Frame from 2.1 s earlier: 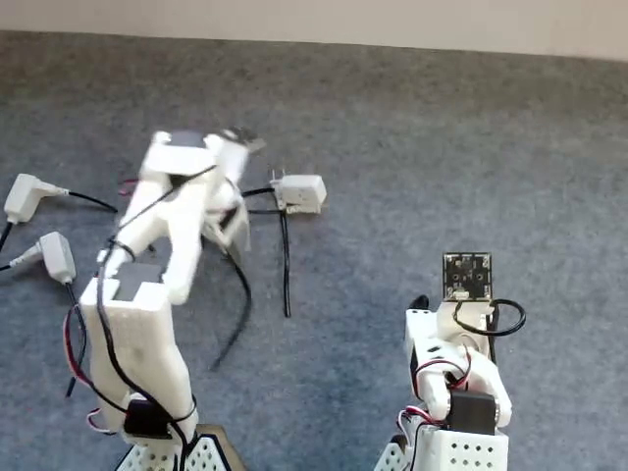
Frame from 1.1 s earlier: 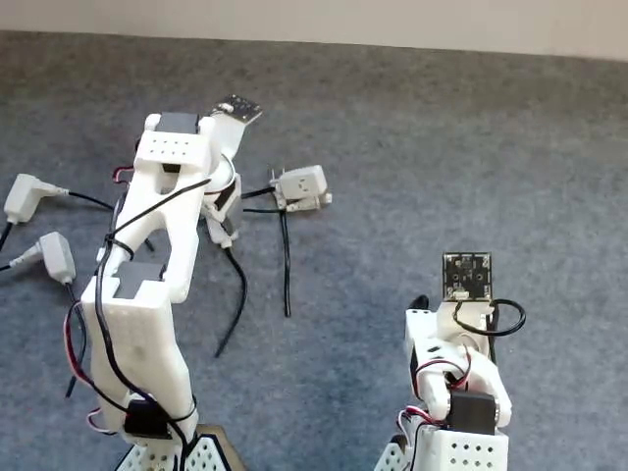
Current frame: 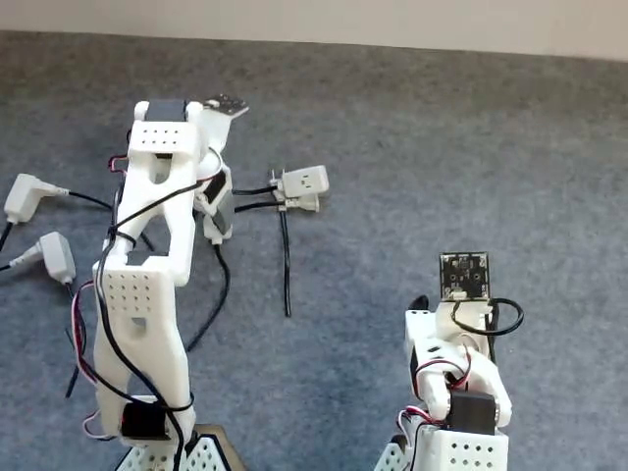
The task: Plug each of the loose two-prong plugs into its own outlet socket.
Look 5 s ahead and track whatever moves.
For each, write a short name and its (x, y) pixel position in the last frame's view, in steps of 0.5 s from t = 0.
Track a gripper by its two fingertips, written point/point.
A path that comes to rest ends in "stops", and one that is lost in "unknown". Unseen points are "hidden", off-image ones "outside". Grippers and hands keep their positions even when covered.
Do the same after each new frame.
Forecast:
white outlet socket with black cord: (214, 219) hidden hidden hidden (225, 266) (222, 269) (214, 264) (182, 250) (186, 252) (207, 262) (246, 341)
left gripper: (199, 218)/(225, 232) (232, 222)/(256, 237) (254, 229)/(275, 246) (230, 245)/(250, 268) (206, 262)/(224, 291) (204, 263)/(225, 284) (199, 256)/(223, 276) (170, 240)/(191, 260) (176, 243)/(198, 268) (199, 250)/(218, 280) (245, 326)/(246, 360)

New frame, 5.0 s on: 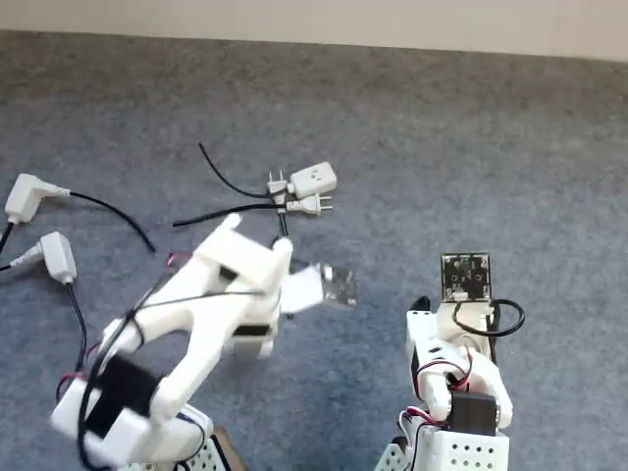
white outlet socket with black cord: (312, 181) (312, 181) (312, 181) (312, 181) (312, 181) (312, 181) (302, 167) (274, 155) (242, 158) (248, 164) hidden
white two-prong plug with black cord: (308, 205) (308, 205) (308, 205) (308, 205) (308, 205) (308, 205) (304, 185) (279, 170) (242, 181) (254, 194) (264, 193)
left gripper: (245, 326)/(246, 360) (233, 329)/(237, 367) (233, 308)/(240, 345) (231, 249)/(244, 278) (245, 203)/(259, 228) (260, 191)/(271, 220) (265, 178)/(274, 205) (249, 169)/(259, 192) (213, 173)/(229, 196) (223, 177)/(242, 206) (243, 188)/(257, 224)

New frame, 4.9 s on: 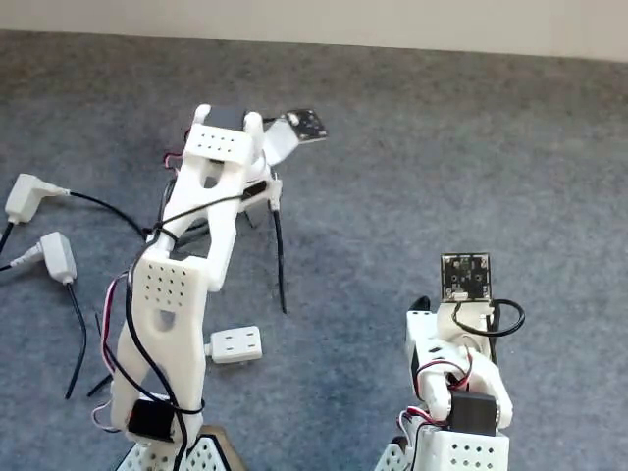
white two-prong plug with black cord: (263, 193) (269, 190) (288, 210) (328, 263) (368, 316) (384, 338) (384, 338) (384, 338) hidden hidden hidden
white two-prong plug with black cord: (274, 190) (285, 198) (292, 203) stops
left gripper: (241, 188)/(256, 227) (250, 185)/(261, 213) (272, 202)/(280, 225) (314, 249)/(319, 275) (356, 297)/(358, 324) (256, 226)/(274, 251) (86, 229)/(119, 247) (13, 287)/(46, 304) (2, 302)/(34, 318) (0, 311)/(23, 327) (0, 306)/(18, 322)
right gripper: (422, 295)/(429, 298) (422, 295)/(429, 298) (434, 298)/(442, 301) (465, 304)/(473, 307) (496, 311)/(505, 313) (478, 296)/(490, 298) (407, 311)/(430, 294) (371, 335)/(392, 303) (371, 347)/(382, 314) (376, 350)/(380, 325) (370, 333)/(375, 314)

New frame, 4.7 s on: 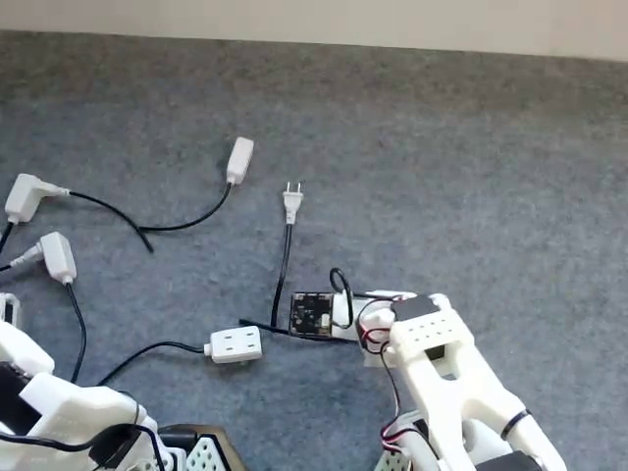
white two-prong plug with black cord: hidden hidden hidden (310, 162) (278, 213) (266, 246) (261, 253) (263, 257) (268, 265) (273, 274) hidden
left gripper: (0, 316)/(18, 332) (0, 299)/(18, 316) (36, 268)/(81, 294) (96, 226)/(187, 268) (153, 245)/(243, 281) (171, 245)/(255, 282) (174, 243)/(257, 284) (189, 245)/(267, 293) (187, 243)/(266, 287) (185, 241)/(265, 281) (156, 235)/(244, 266)
right gripper: (379, 347)/(381, 328) (365, 324)/(372, 305) (339, 262)/(352, 250) (304, 174)/(325, 172) (265, 209)/(289, 206) (253, 240)/(277, 237) (249, 246)/(272, 243) (251, 251)/(274, 247) (256, 262)/(279, 255) (262, 273)/(284, 264) (268, 282)/(289, 273)

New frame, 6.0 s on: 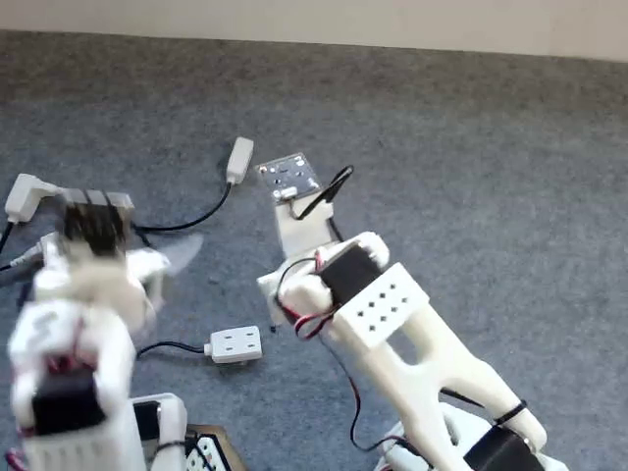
right gripper: (279, 299)/(299, 291) (270, 307)/(292, 302) (262, 316)/(284, 312) (256, 322)/(278, 319) (252, 328)/(274, 325) (249, 332)/(271, 329) (254, 323)/(276, 320) (253, 327)/(274, 324) (250, 329)/(272, 326) (240, 336)/(262, 332) (238, 338)/(260, 334)

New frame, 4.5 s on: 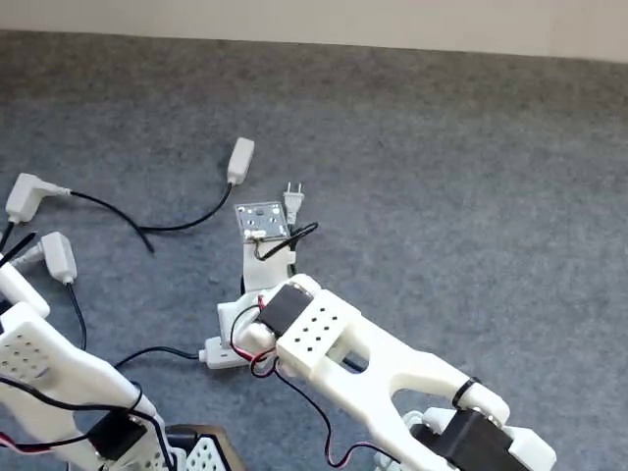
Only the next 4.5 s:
white outlet socket with black cord: (230, 351) (228, 353) (228, 357) (228, 360) (227, 363) (224, 369) (223, 376) (227, 380) (231, 381) (235, 382)
white two-prong plug with black cord: hidden hidden hidden hidden hidden (235, 352) (232, 361) (230, 368) hidden hidden
right gripper: (240, 336)/(262, 332) (238, 338)/(260, 334) (241, 344)/(262, 338) (244, 351)/(265, 342) (239, 357)/(259, 347) (227, 360)/(247, 348) (228, 370)/(246, 356) (234, 382)/(248, 363) (238, 386)/(250, 367) (243, 390)/(253, 370)

